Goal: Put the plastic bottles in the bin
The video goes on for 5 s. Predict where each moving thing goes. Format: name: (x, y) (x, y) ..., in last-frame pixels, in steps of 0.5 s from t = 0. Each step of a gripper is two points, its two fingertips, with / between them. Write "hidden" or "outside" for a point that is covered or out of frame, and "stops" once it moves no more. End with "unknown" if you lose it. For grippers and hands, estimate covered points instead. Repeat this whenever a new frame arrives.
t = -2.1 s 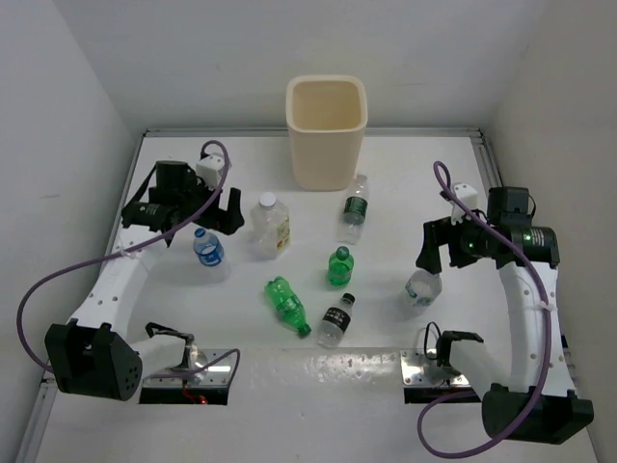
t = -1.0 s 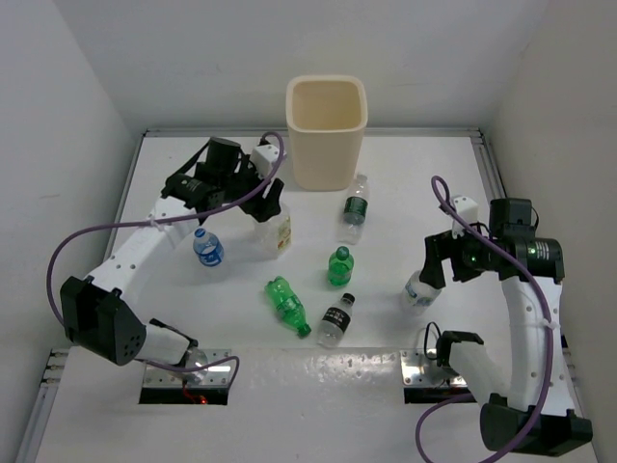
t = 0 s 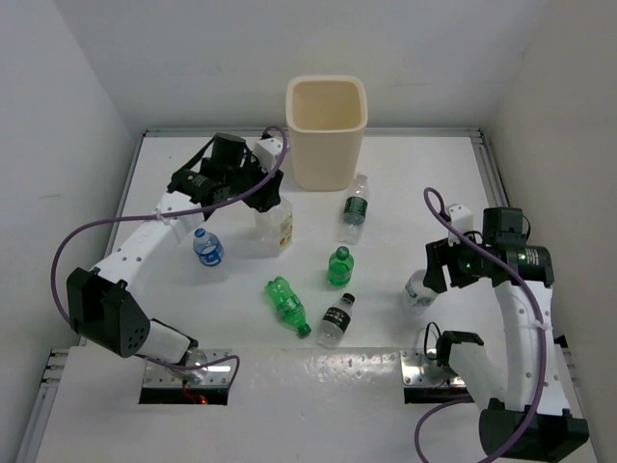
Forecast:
square clear juice bottle: (274, 226) (274, 226) (280, 146) (300, 79) (314, 103) (314, 120) (314, 138) (311, 134) stops
clear bottle with blue-white label: (419, 291) (420, 288) (426, 199) (385, 72) (340, 77) hidden hidden hidden hidden hidden hidden
robot's left gripper: (269, 191)/(280, 200) (269, 191)/(280, 200) (265, 124)/(278, 136) (265, 45)/(282, 56) (289, 69)/(304, 77) (300, 90)/(314, 99) (293, 82)/(320, 97) (276, 91)/(301, 112) (339, 232)/(346, 260) (302, 182)/(323, 199) (257, 166)/(283, 177)
robot's right gripper: (425, 282)/(448, 273) (430, 274)/(437, 271) (440, 197)/(451, 192) (411, 70)/(422, 65) (351, 78)/(361, 74) (341, 97)/(350, 91) (327, 98)/(356, 83) (374, 111)/(402, 97) (401, 223)/(425, 215) (375, 208)/(403, 220) (352, 206)/(383, 212)

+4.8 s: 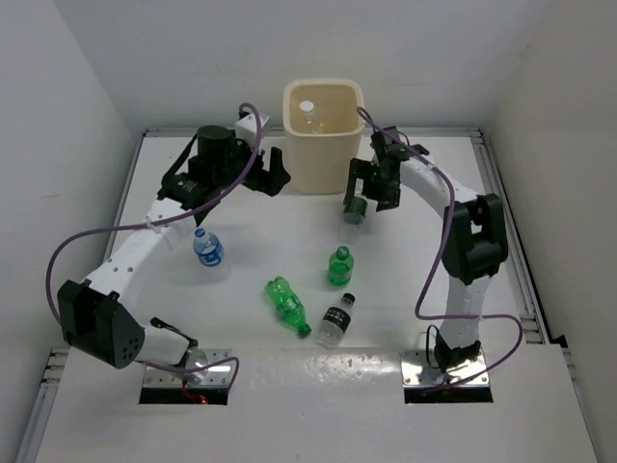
clear bottle with dark green label: (355, 209) (374, 211) (377, 193) (357, 189) (350, 195) (353, 190) (335, 146) (309, 83) (310, 113) hidden (314, 150)
robot's left gripper: (264, 163)/(290, 177) (252, 165)/(278, 175) (260, 149)/(281, 158) (336, 134)/(343, 147) (338, 140)/(344, 150) (328, 128)/(333, 134) (335, 129)/(339, 133) (281, 29)/(291, 32) (293, 70)/(303, 72) (318, 115)/(328, 121) (297, 79)/(324, 91)
robot's right gripper: (347, 202)/(378, 209) (357, 213)/(381, 217) (404, 189)/(419, 191) (340, 213)/(350, 197) (337, 209)/(349, 194) (343, 201)/(356, 187) (338, 201)/(355, 185) (389, 154)/(427, 142) (398, 172)/(434, 165) (396, 178)/(432, 170) (382, 219)/(410, 205)

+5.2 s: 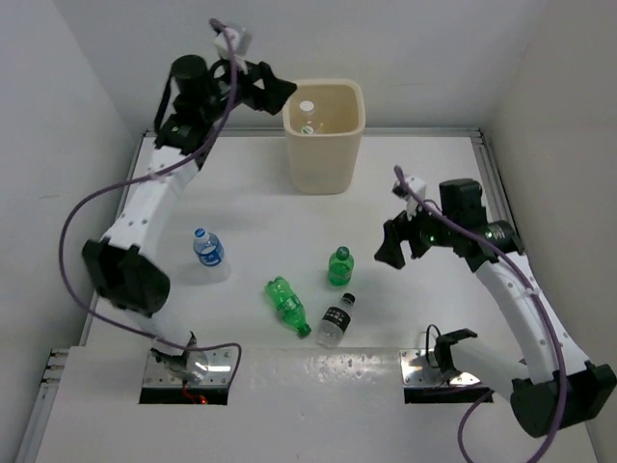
water bottle with blue label and cap: (211, 255) (211, 255) (211, 255) (211, 255) (211, 255) (211, 255) (214, 211) (221, 120) (311, 50) (330, 102) (331, 125)
robot's left gripper: (270, 70)/(297, 85) (220, 180)/(247, 189) (179, 219)/(212, 220) (191, 225)/(221, 229) (193, 226)/(221, 231) (193, 230)/(216, 234) (197, 233)/(210, 235) (195, 113)/(208, 118) (288, 31)/(299, 38) (309, 88)/(319, 94) (320, 112)/(329, 118)
robot's right gripper: (375, 255)/(395, 236) (374, 297)/(389, 270) (371, 288)/(387, 262) (372, 285)/(389, 259) (373, 284)/(390, 259) (373, 286)/(390, 260) (373, 285)/(390, 260) (374, 284)/(391, 259) (380, 260)/(403, 245) (385, 257)/(408, 246) (385, 257)/(408, 246)

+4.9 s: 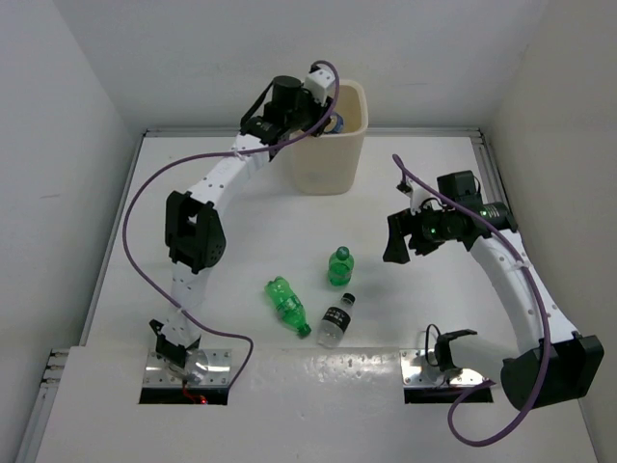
water bottle with blue label and cap: (331, 123) (333, 135) stops
small green bottle: (340, 267) (340, 267) (340, 267) (340, 267) (340, 266) (334, 241) (332, 105) (341, 103) (349, 118) stops
green soda bottle with label: (287, 306) (287, 306) (287, 306) (287, 306) (287, 306) (287, 306) (287, 306) (287, 307) (287, 310) (290, 293) (348, 95)
robot's left gripper: (319, 112)/(329, 118) (309, 97)/(337, 113) (224, 63)/(261, 85) (225, 188)/(253, 198) (221, 185)/(248, 195) (229, 189)/(252, 206) (271, 232)/(272, 266) (290, 262)/(278, 296) (288, 293)/(268, 319) (286, 287)/(275, 305) (334, 101)/(343, 128)
robot's right gripper: (385, 257)/(408, 246) (385, 257)/(408, 246) (368, 264)/(388, 241) (342, 259)/(356, 239) (338, 256)/(348, 241) (335, 230)/(340, 222) (346, 98)/(356, 92) (340, 99)/(363, 86) (362, 82)/(398, 66) (399, 166)/(433, 153) (383, 268)/(408, 260)

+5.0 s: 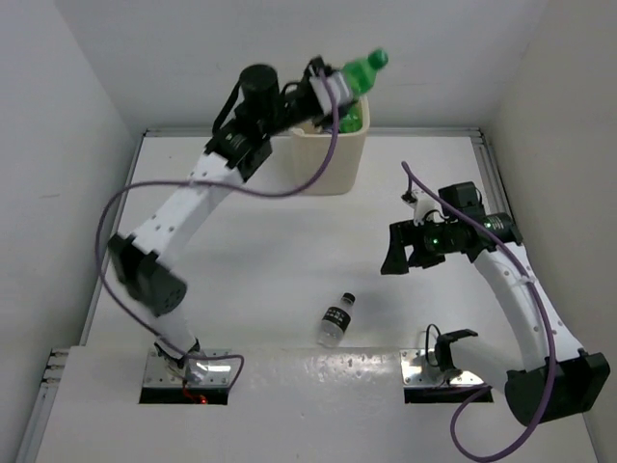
green soda bottle with label: (353, 79) (336, 76) (328, 113) stops
clear bottle with black label: (335, 321) (335, 321) (335, 321) (335, 321) hidden hidden hidden (346, 38) (351, 65) (341, 88) (337, 87)
robot's left gripper: (343, 73)/(355, 99) (331, 79)/(346, 92) (310, 68)/(336, 86) (225, 81)/(253, 95) (203, 112)/(229, 122) (193, 118)/(219, 126) (197, 123)/(221, 130) (199, 124)/(222, 129) (197, 135)/(219, 138) (191, 144)/(213, 147) (176, 156)/(204, 159)
robot's right gripper: (382, 271)/(406, 264) (371, 264)/(394, 252) (371, 267)/(386, 239) (358, 291)/(350, 257) (345, 333)/(322, 303) (338, 335)/(323, 319) (269, 156)/(279, 129) (332, 40)/(355, 32) (345, 52)/(366, 49) (326, 75)/(359, 69) (366, 66)/(408, 52)

